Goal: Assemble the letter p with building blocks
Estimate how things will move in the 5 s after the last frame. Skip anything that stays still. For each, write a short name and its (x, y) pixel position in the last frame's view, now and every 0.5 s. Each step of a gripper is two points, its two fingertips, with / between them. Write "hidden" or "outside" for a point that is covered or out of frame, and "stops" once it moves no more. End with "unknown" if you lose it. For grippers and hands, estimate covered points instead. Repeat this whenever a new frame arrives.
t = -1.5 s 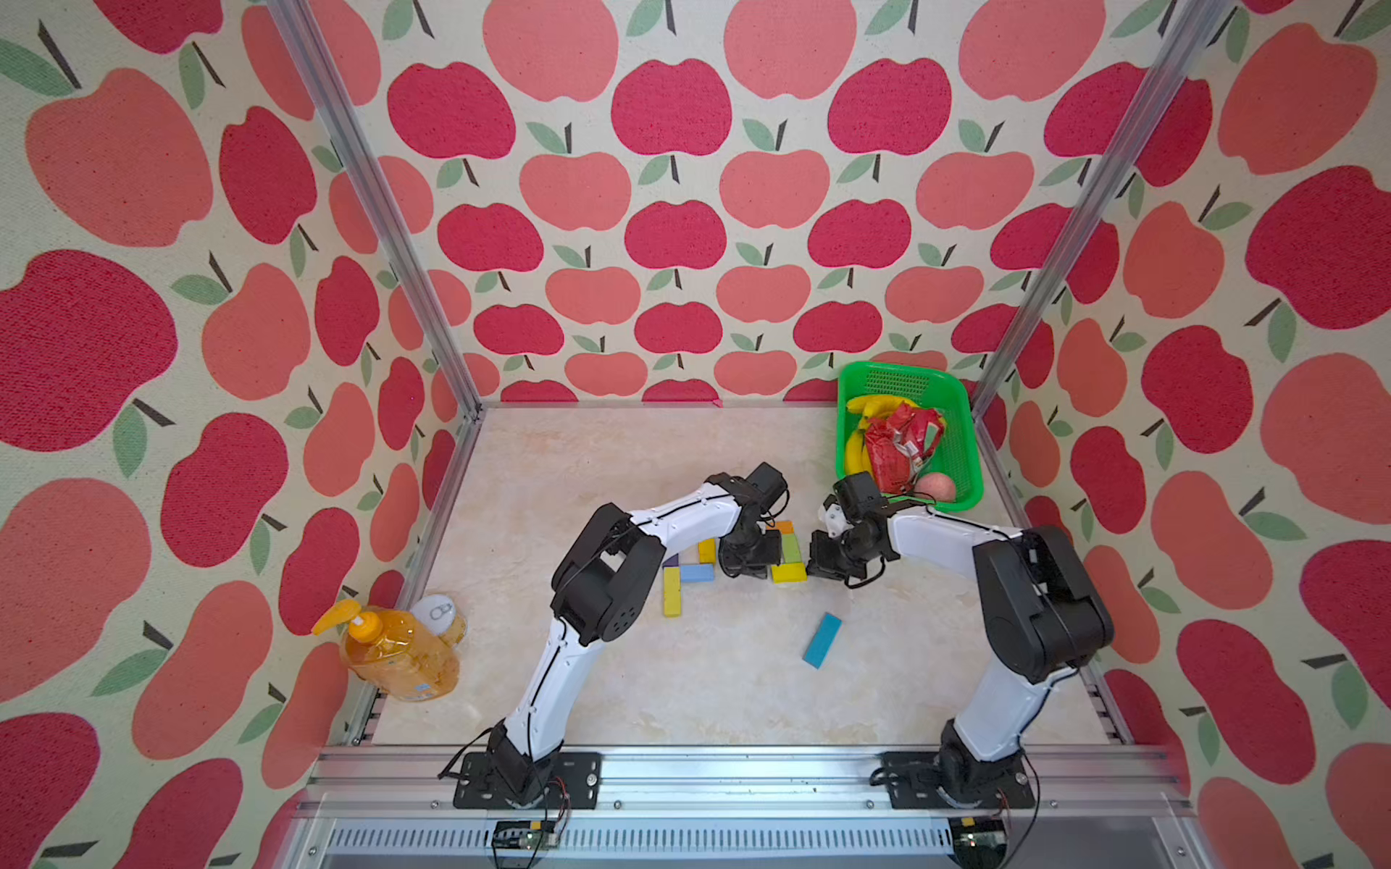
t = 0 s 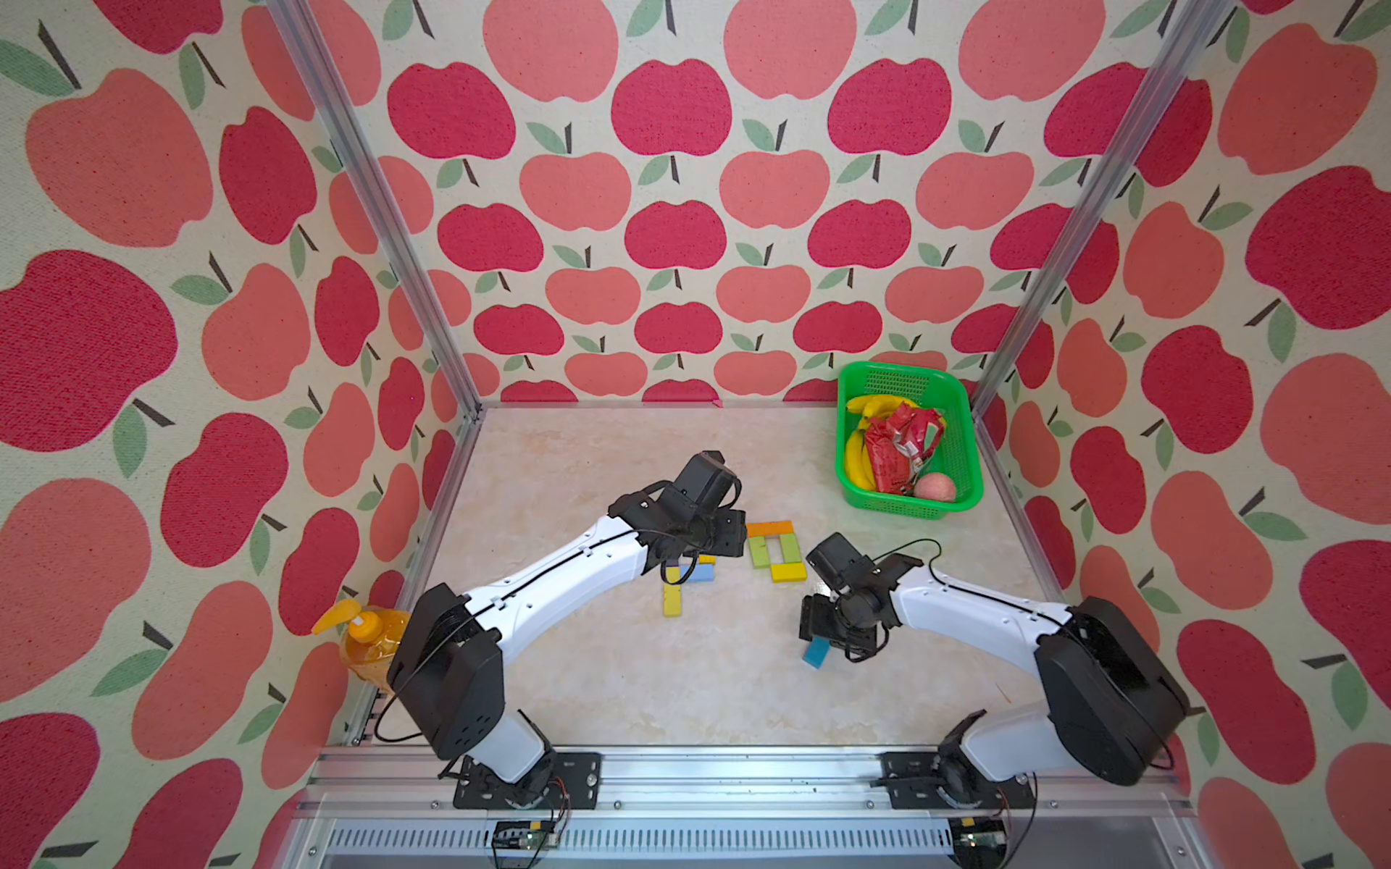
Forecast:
long teal block: (822, 641) (811, 602) (772, 584) (763, 587) stops
robot's left gripper: (713, 531)/(745, 533) (684, 529)/(717, 529) (670, 532)/(702, 530) (668, 532)/(699, 529) (667, 532)/(699, 529) (679, 556)/(705, 553) (720, 598)/(727, 597) (738, 605)/(739, 605) (744, 607)/(745, 607) stops
robot's right gripper: (801, 635)/(842, 646) (805, 599)/(818, 601) (763, 583)/(777, 582) (754, 585)/(768, 584) (754, 598)/(769, 596) (748, 593)/(781, 589) (801, 615)/(802, 615) (789, 613)/(789, 613) (780, 606)/(780, 606) stops

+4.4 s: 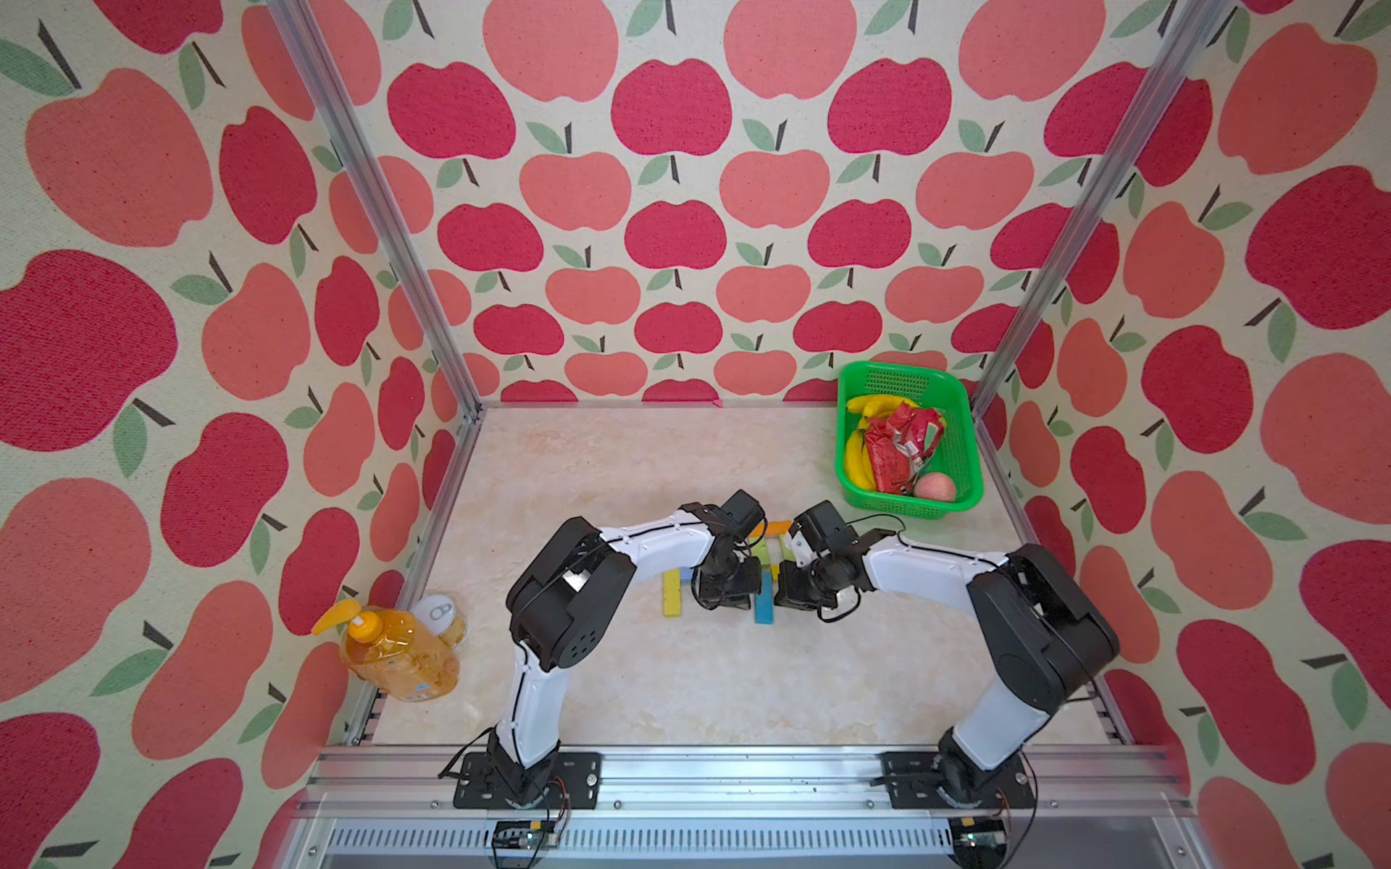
robot's left gripper: (748, 607)/(749, 607) (751, 606)/(752, 606) (753, 603)/(754, 603) (755, 601)/(755, 601) (756, 599)/(756, 599) (756, 598)/(756, 598) (751, 594)/(751, 594) (715, 521)/(747, 525) (525, 506)/(581, 497) (546, 502)/(598, 507) (546, 514)/(595, 521)
robot's right gripper: (776, 602)/(776, 602) (774, 598)/(774, 598) (773, 595)/(773, 595) (775, 593)/(775, 593) (776, 591)/(776, 591) (777, 590)/(777, 590) (781, 592)/(781, 592) (805, 520)/(845, 522) (899, 505)/(952, 515) (886, 517)/(937, 520) (888, 521)/(939, 524)

